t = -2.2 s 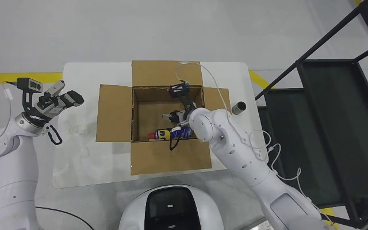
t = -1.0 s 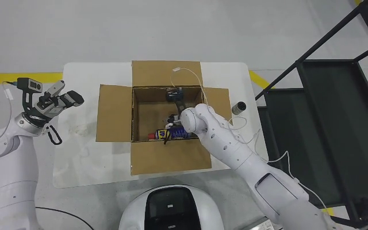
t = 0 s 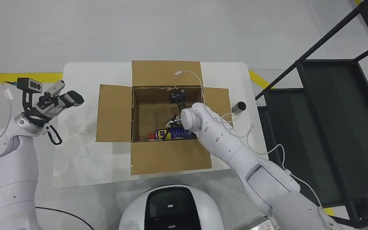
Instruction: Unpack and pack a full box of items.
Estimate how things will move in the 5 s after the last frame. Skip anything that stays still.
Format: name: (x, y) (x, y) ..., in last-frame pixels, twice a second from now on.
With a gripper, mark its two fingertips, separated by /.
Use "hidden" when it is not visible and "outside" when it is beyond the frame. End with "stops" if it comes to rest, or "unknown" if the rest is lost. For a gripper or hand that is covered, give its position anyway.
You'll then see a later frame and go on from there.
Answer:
round silver metal flange: (173, 122) (171, 122) (170, 116) (171, 115) (173, 114) (175, 112) (195, 112) (230, 116) (241, 122) (240, 124) (239, 126)
robot's right gripper: (167, 121)/(188, 117) (171, 117)/(181, 115) (165, 113)/(176, 111) (167, 111)/(178, 108) (167, 111)/(178, 108) (167, 111)/(178, 108) (183, 107)/(194, 102) (229, 112)/(239, 113) (233, 122)/(243, 124) stops

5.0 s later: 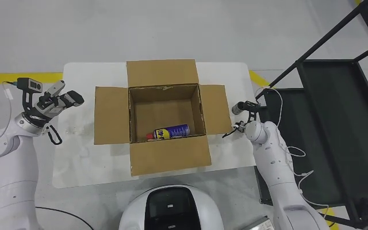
robot's right gripper: (234, 123)/(243, 126) (230, 121)/(249, 128) (239, 111)/(263, 123) (204, 100)/(231, 96) (169, 125)/(191, 103) (169, 127)/(184, 98) (169, 133)/(170, 102) (169, 135)/(169, 105) (164, 143)/(165, 114) (162, 144)/(164, 116) (164, 143)/(166, 117)

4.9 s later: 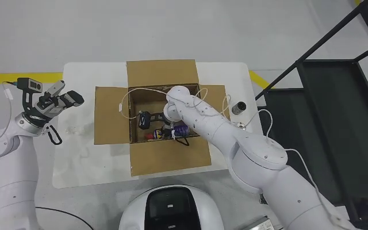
blue WD-40 spray can: (168, 133) (171, 126) (168, 115) (162, 108) (167, 108) (190, 108) (211, 109) (216, 110) (228, 116) (249, 126) (257, 129)
robot's right gripper: (163, 143)/(165, 116) (163, 132)/(164, 121) (162, 120)/(164, 109) (156, 112)/(156, 101) (161, 118)/(162, 105) (183, 115)/(187, 100) (211, 118)/(217, 105) (211, 118)/(217, 105) (233, 114)/(242, 101) (256, 130)/(265, 121) (254, 134)/(262, 125)

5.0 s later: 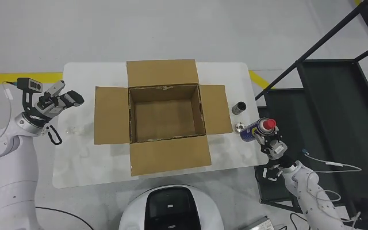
blue WD-40 spray can: (257, 129) (255, 135) (252, 136) stops
robot's left gripper: (82, 93)/(61, 82) (82, 93)/(61, 82) (82, 93)/(61, 82) (82, 93)/(61, 82) (82, 93)/(61, 82) (82, 93)/(61, 82) (82, 93)/(61, 82) (80, 95)/(64, 84) (81, 98)/(68, 85) (77, 91)/(60, 80) (77, 91)/(60, 80)
robot's right gripper: (254, 134)/(262, 125) (251, 138)/(260, 130) (248, 138)/(257, 132) (247, 137)/(256, 131) (245, 152)/(269, 137) (262, 159)/(288, 138) (263, 157)/(289, 136) (265, 146)/(291, 124) (261, 139)/(289, 114) (262, 142)/(292, 123) (253, 145)/(281, 128)

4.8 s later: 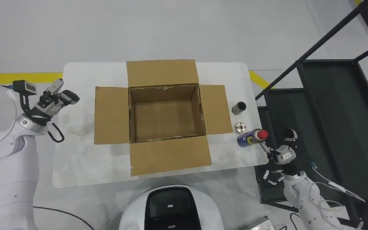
blue WD-40 spray can: (252, 138) (252, 138) (252, 138) (252, 138) (252, 138) (252, 137) (246, 132) (229, 123) (213, 122) (204, 122) (183, 114)
robot's right gripper: (258, 143)/(287, 127) (249, 150)/(276, 132) (246, 146)/(272, 131) (243, 142)/(268, 129) (238, 143)/(260, 131) (241, 138)/(251, 132) (239, 136)/(250, 124) (210, 125)/(223, 111) (193, 128)/(205, 113) (193, 128)/(205, 113) (178, 124)/(185, 107)

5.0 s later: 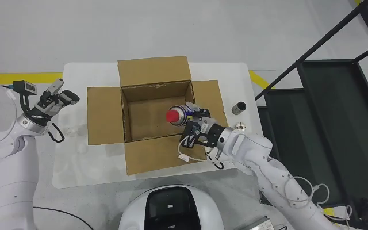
blue WD-40 spray can: (183, 114) (158, 117) (159, 121) (157, 126) (154, 132) stops
round silver metal flange: (240, 128) (240, 128) (240, 128) hidden hidden hidden (240, 128) (240, 128) (240, 128) (237, 126) (226, 118)
robot's right gripper: (178, 124)/(185, 107) (161, 127)/(161, 111) (163, 130)/(162, 114) (156, 137)/(157, 102) (185, 122)/(207, 90) (218, 125)/(245, 104) (226, 123)/(253, 107) (230, 131)/(253, 121) (229, 131)/(251, 124) (232, 128)/(244, 124) (235, 125)/(243, 122)

